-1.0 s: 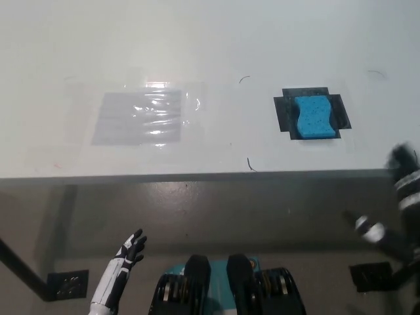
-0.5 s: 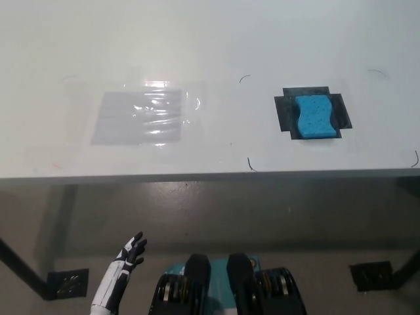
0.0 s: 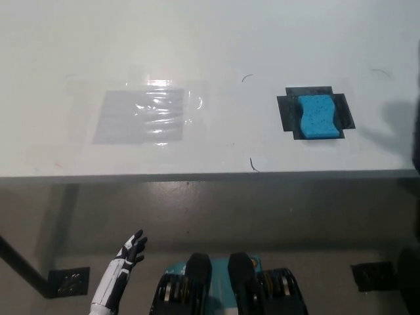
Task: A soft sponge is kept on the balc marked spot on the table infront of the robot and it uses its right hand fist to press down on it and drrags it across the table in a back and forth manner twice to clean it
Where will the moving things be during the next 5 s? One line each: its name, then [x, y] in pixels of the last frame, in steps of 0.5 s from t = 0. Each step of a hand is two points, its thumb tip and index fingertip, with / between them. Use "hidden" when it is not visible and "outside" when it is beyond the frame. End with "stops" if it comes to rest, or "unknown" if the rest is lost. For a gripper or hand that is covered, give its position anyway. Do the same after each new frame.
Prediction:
blue sponge: [316, 117] [316, 117] [316, 117] [311, 118] [277, 126] [196, 144] [201, 143] [303, 125] hidden hidden hidden
right robot hand: outside [297, 1]/[328, 0] [292, 94]/[324, 83] [289, 106]/[316, 92] [250, 115]/[279, 100] [157, 134]/[192, 119] [164, 135]/[198, 117] [270, 112]/[304, 100] [414, 117]/[419, 105] outside outside

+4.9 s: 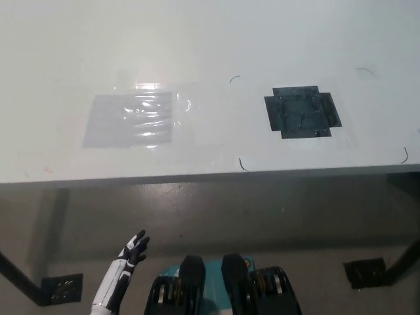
blue sponge: hidden [322, 122] [303, 124] [303, 123] [305, 121] stops
left robot hand: [148, 238]/[144, 230] [147, 241]/[143, 234] [148, 241]/[143, 234] [148, 244]/[143, 237] [147, 247]/[143, 240] [147, 249]/[143, 241] [148, 250]/[144, 242] [151, 241]/[147, 234] [154, 231]/[150, 224] [155, 227]/[151, 219] [156, 224]/[151, 217]
right robot hand: outside [303, 111]/[331, 100] [276, 106]/[311, 100] [272, 105]/[304, 91] [293, 79]/[339, 41] [329, 103]/[374, 48] [332, 205]/[382, 132] [313, 256]/[355, 191] [306, 254]/[338, 199] stops

